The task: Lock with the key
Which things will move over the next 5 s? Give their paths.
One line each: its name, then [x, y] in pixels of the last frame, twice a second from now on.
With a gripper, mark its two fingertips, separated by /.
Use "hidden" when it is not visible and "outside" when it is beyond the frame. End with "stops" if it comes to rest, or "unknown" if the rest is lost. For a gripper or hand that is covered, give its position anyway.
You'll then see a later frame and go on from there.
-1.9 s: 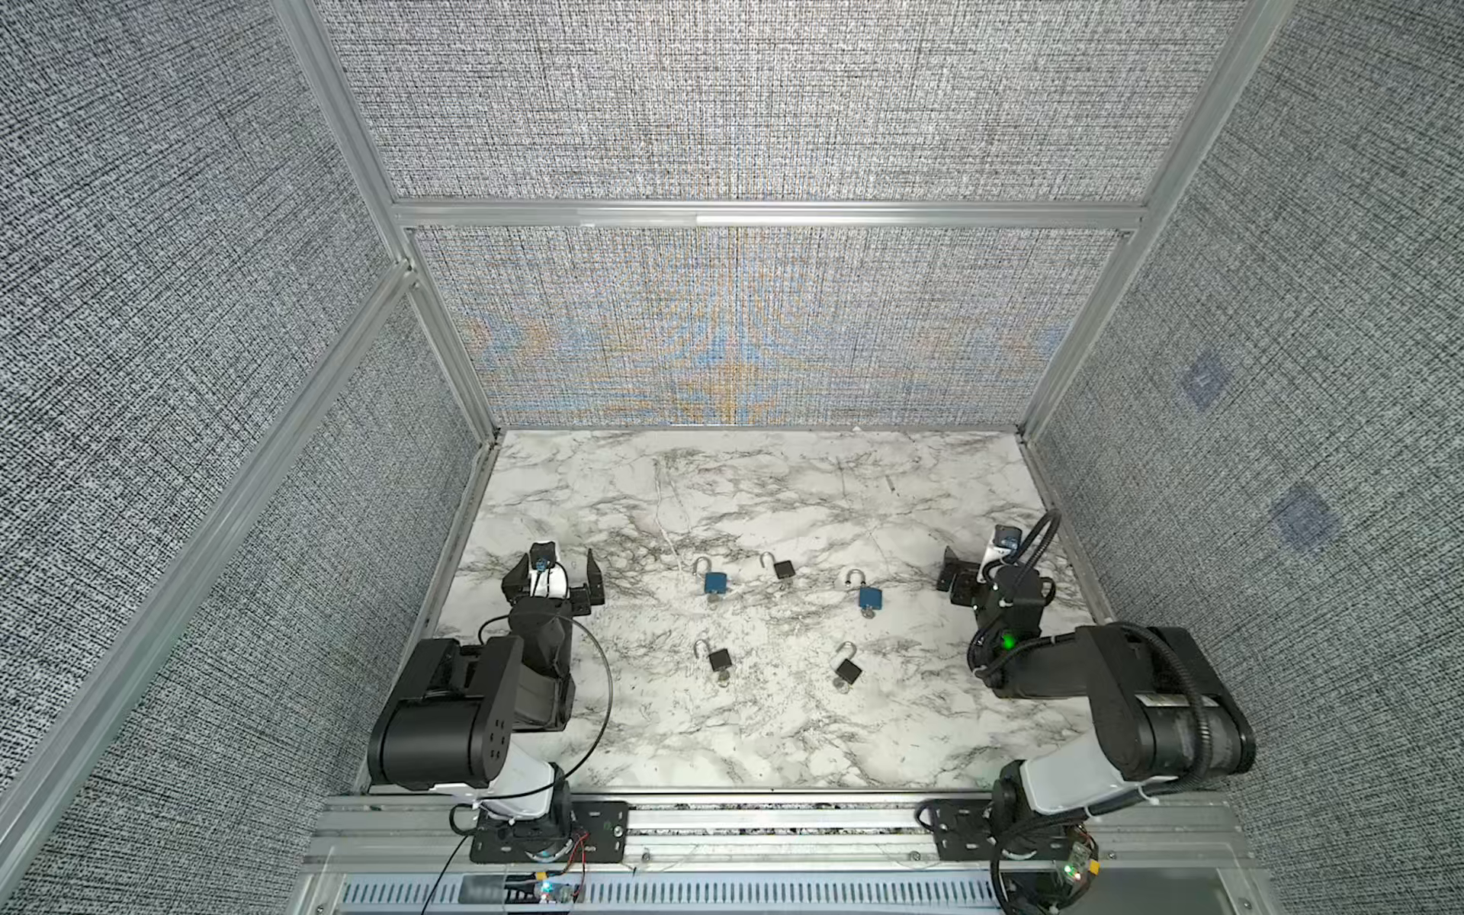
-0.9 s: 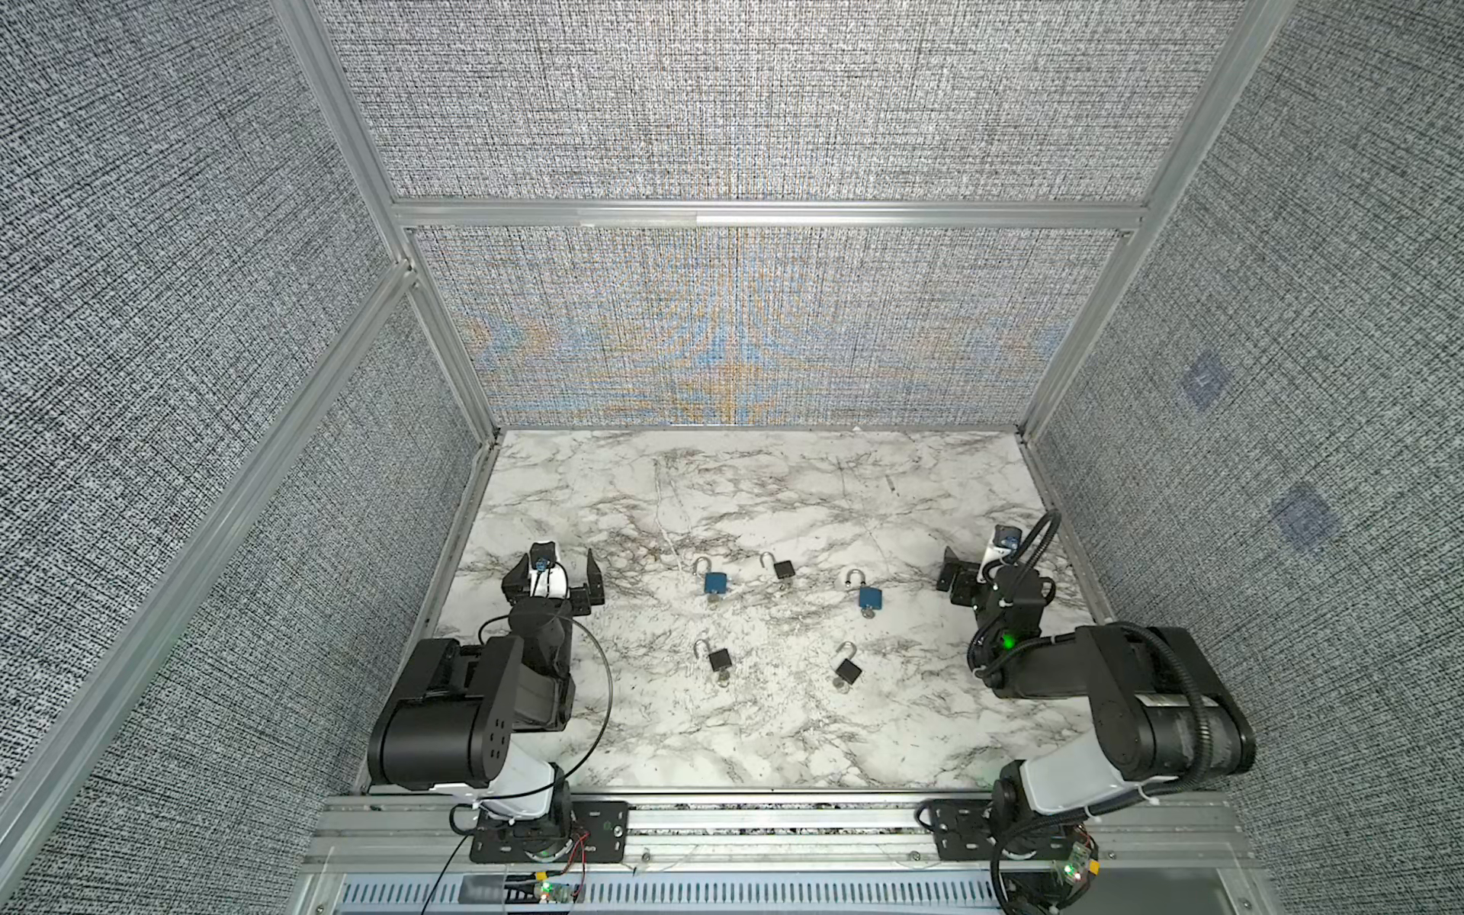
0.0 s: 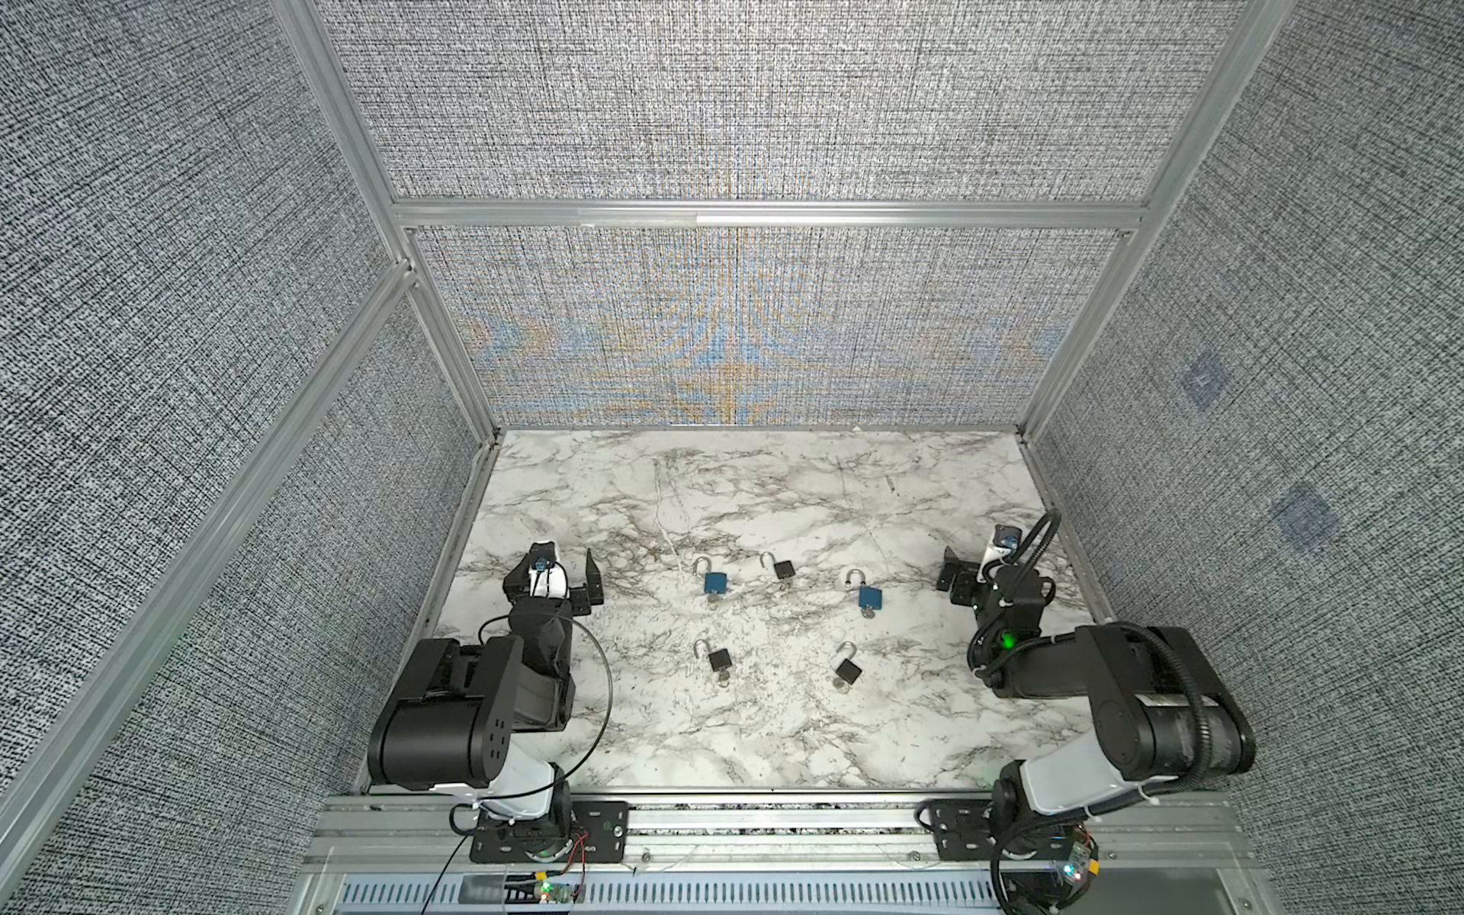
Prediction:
blue padlock: [867, 595] [867, 595] hidden hidden hidden hidden hidden hidden [796, 570] stops
left gripper: [531, 549]/[588, 547] [526, 508]/[563, 503] [601, 524]/[623, 520] [635, 532]/[652, 529] [638, 533]/[654, 531] [637, 534]/[653, 532] [640, 535]/[656, 533] [666, 539]/[680, 539] [713, 550]/[722, 553] [741, 554]/[748, 559] [757, 555]/[764, 561]
right gripper: [947, 547]/[1011, 549] [920, 508]/[961, 506] [874, 575]/[897, 561] [854, 604]/[873, 587] [855, 605]/[874, 592] [854, 601]/[871, 591] [850, 592]/[865, 583] [835, 582]/[847, 573] [805, 578]/[816, 569] [791, 577]/[800, 567] [785, 578]/[796, 567]

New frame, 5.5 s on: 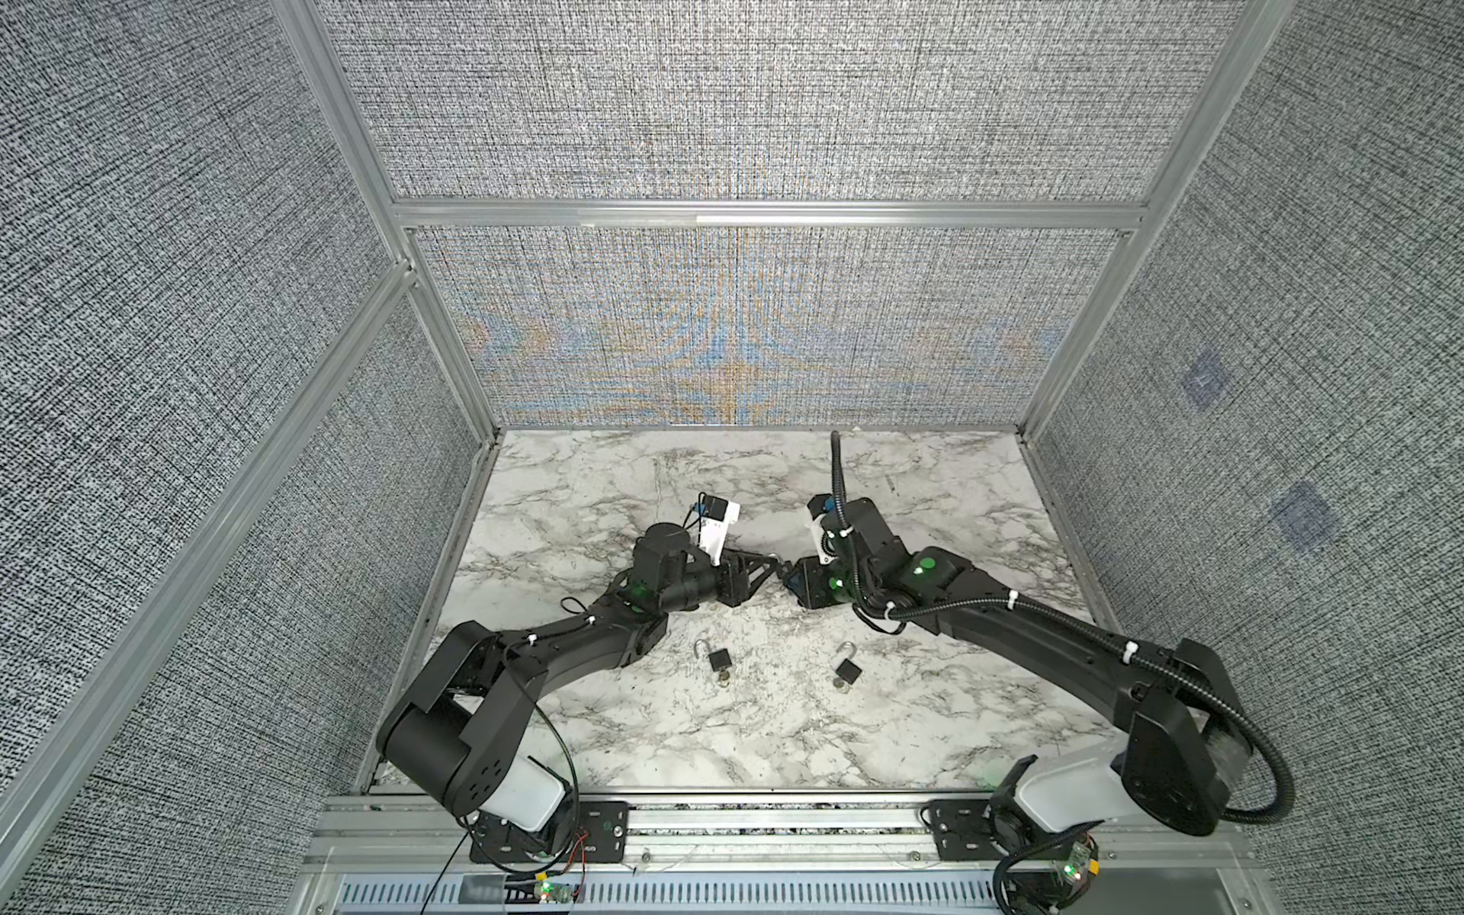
blue padlock: [785, 574] [785, 574] [785, 574] [785, 574] [782, 565] [781, 554] [778, 555] [782, 561] [782, 576] [777, 605] [774, 623]
small silver key: hidden hidden hidden hidden hidden hidden hidden hidden [792, 601] [793, 629] [794, 645]
left gripper: [773, 556]/[780, 563] [775, 556]/[780, 561] [778, 556]/[782, 560] [780, 554]/[785, 558] [773, 538]/[778, 542] [775, 530]/[779, 535] [769, 528]/[773, 533] [759, 528]/[763, 535] [753, 536]/[758, 544] [753, 554]/[760, 564] [757, 571]/[765, 581]
right gripper: [780, 579]/[791, 567] [780, 579]/[791, 567] [780, 579]/[791, 567] [775, 586]/[787, 574] [780, 590]/[789, 583] [769, 571]/[785, 562] [773, 569]/[788, 560] [782, 578]/[795, 569] [786, 593]/[796, 584] [784, 619]/[790, 609] [783, 634]/[787, 624]

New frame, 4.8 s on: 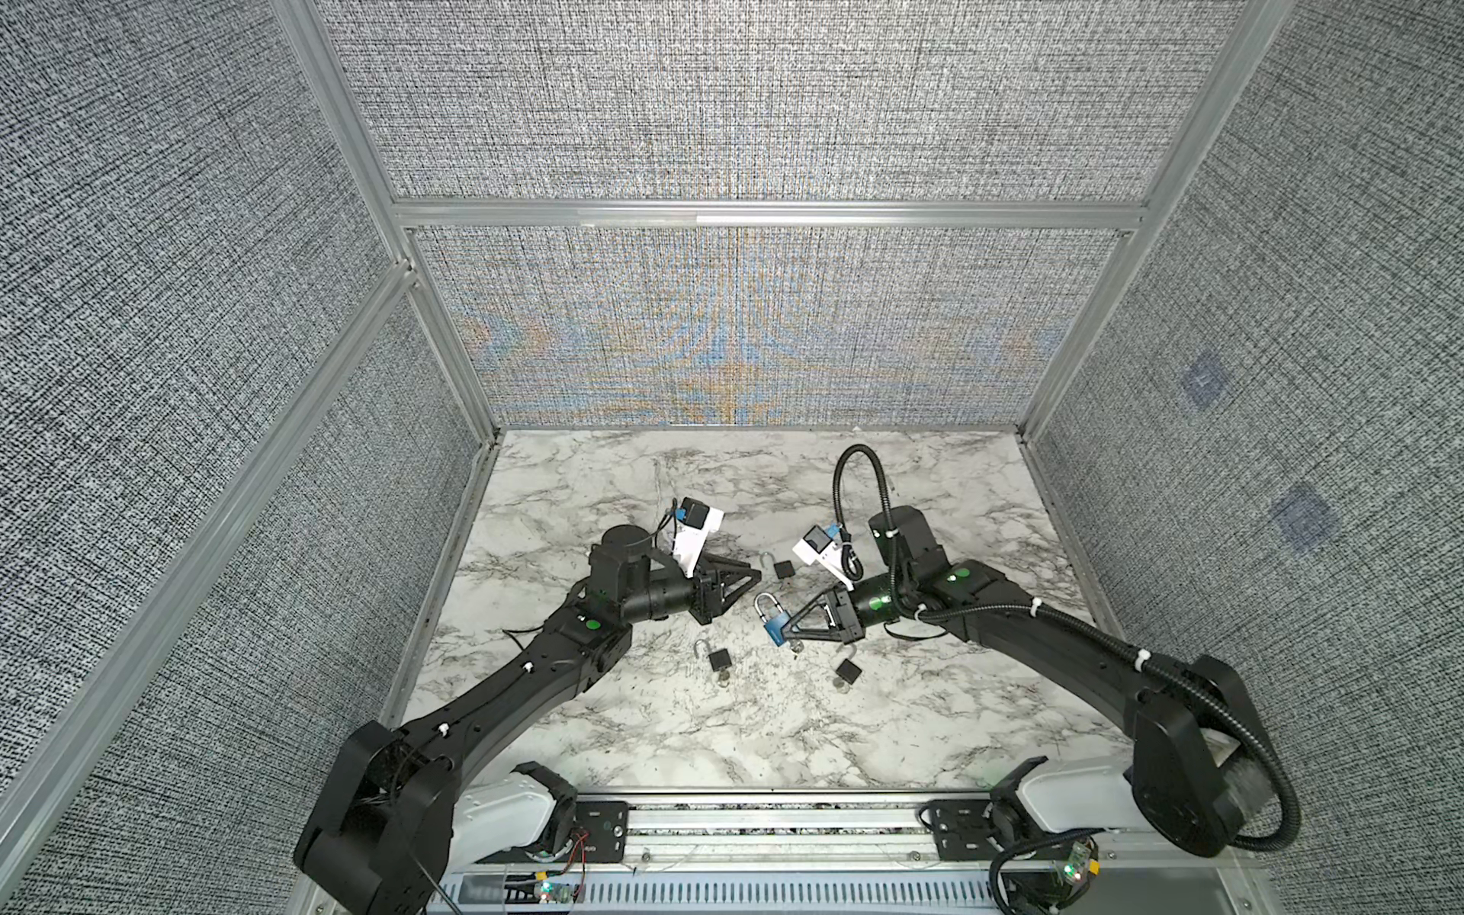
left gripper: [753, 565]/[762, 576] [764, 579]/[770, 588] stops

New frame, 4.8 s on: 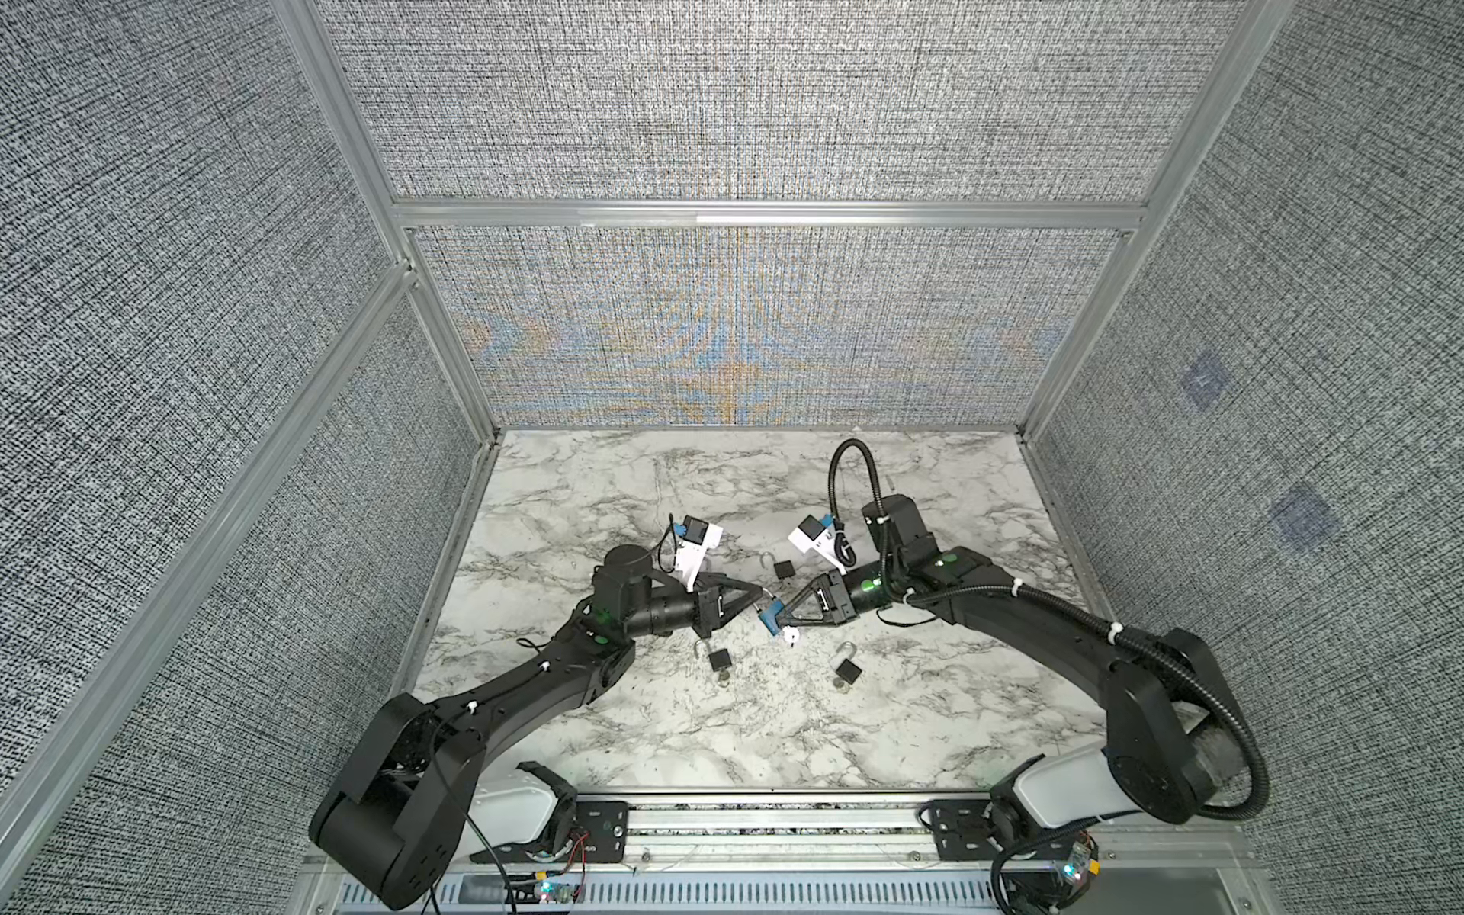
blue padlock: [771, 615] [771, 613] [770, 613] [769, 612] [768, 615] [766, 616] [764, 613] [762, 600] [762, 583] stops
small silver key: [791, 636] [789, 634] [789, 631] [786, 631] [782, 637] [776, 641] [773, 638] [773, 624] [773, 608] [773, 597] [771, 595]
left gripper: [762, 588]/[764, 592] [760, 588]/[762, 592] [759, 588]/[761, 594] [758, 588]/[760, 594] [761, 591]/[763, 598] [765, 592]/[767, 599] [765, 588]/[767, 595] [760, 574]/[764, 580] [754, 558]/[759, 563] stops

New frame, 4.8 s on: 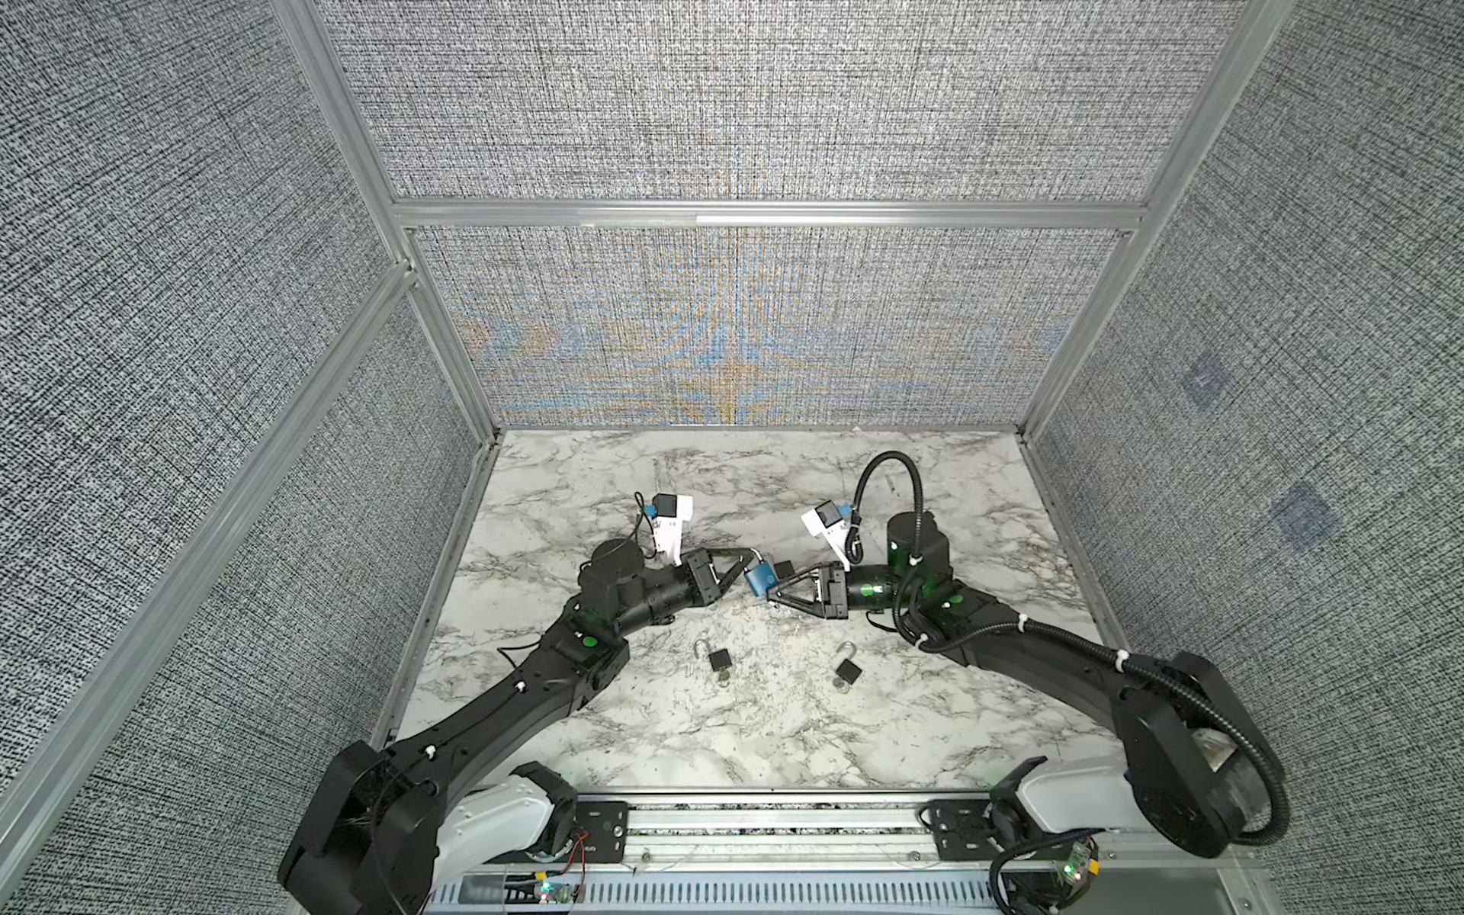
blue padlock: [760, 574] [760, 572] [757, 574] [746, 559] [763, 556] [815, 558] [865, 559] [886, 565] stops
small silver key: [773, 595] [769, 595] [766, 597] [773, 589] [824, 564] [893, 542] [917, 542] stops
left gripper: [750, 549]/[755, 554] [748, 547]/[753, 551] [746, 547]/[750, 554] [735, 533]/[739, 540] [755, 531]/[760, 537] [813, 534]/[817, 540] [865, 536]/[867, 543] [885, 543]/[888, 549] [880, 546]/[884, 554] [869, 540]/[874, 548] [847, 535]/[852, 541]
right gripper: [769, 597]/[771, 590] [764, 597]/[766, 590] [762, 599]/[764, 592] [771, 599]/[773, 592] [821, 579]/[824, 572] [886, 557]/[890, 550] [911, 555]/[916, 548] stops

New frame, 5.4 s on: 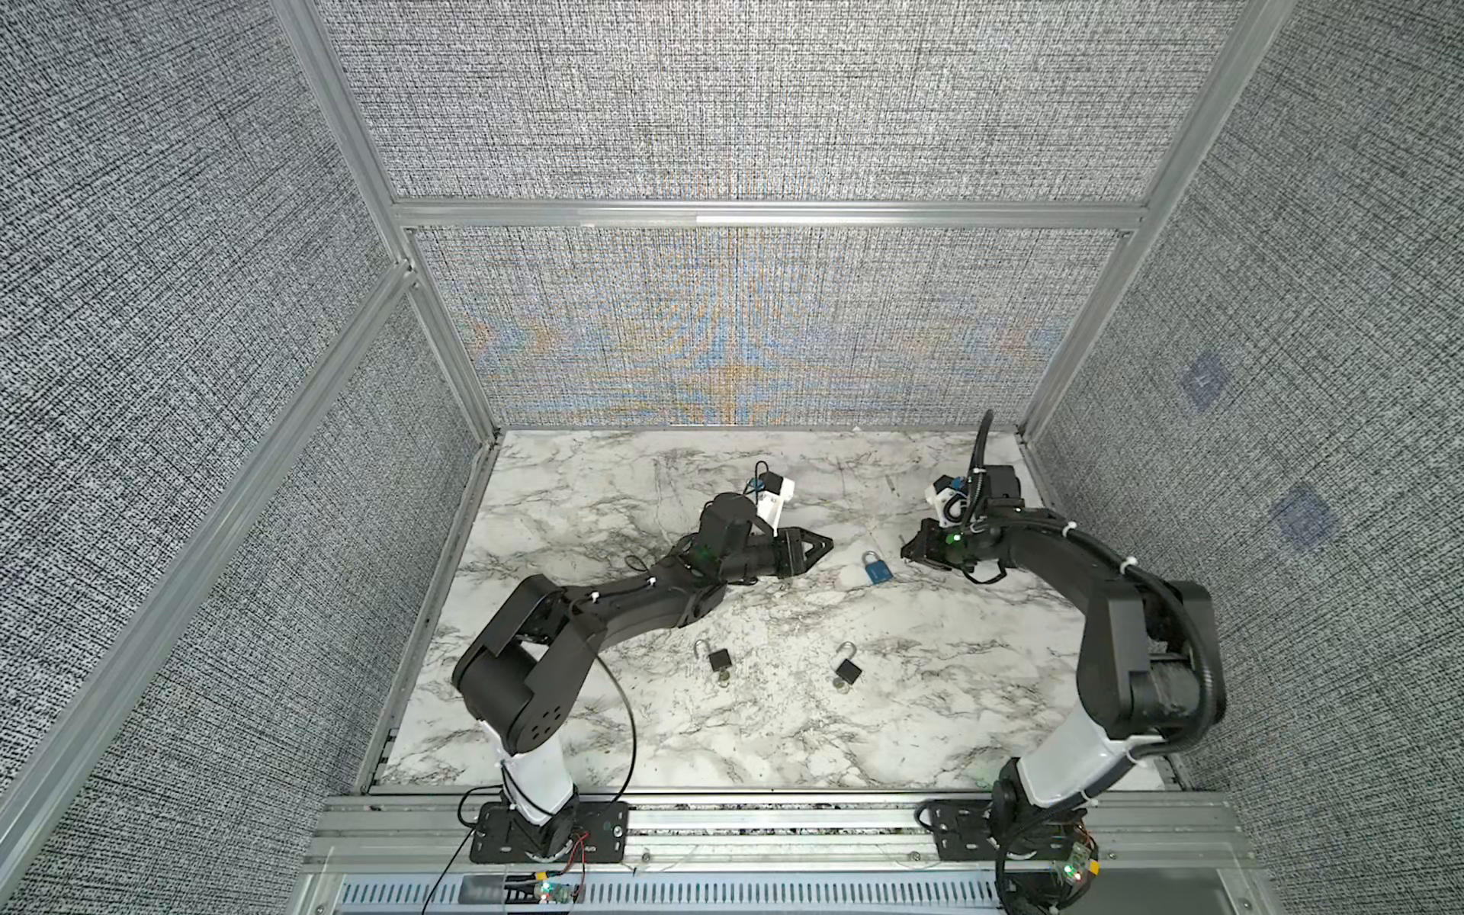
left gripper: [830, 540]/[835, 544] [825, 551]/[829, 557] [821, 555]/[824, 562] [816, 556]/[820, 563] [798, 562]/[804, 569] [769, 583]/[774, 590] [756, 588]/[760, 595] [746, 588]/[750, 595] stops
right gripper: [899, 556]/[904, 549] [896, 565]/[901, 556] [892, 569]/[898, 556] [889, 565]/[895, 549] [872, 596]/[877, 576] [855, 661]/[861, 639] [843, 675]/[856, 655] [830, 677]/[851, 661] [833, 677]/[852, 662] [833, 674]/[851, 661] [826, 663]/[842, 650]

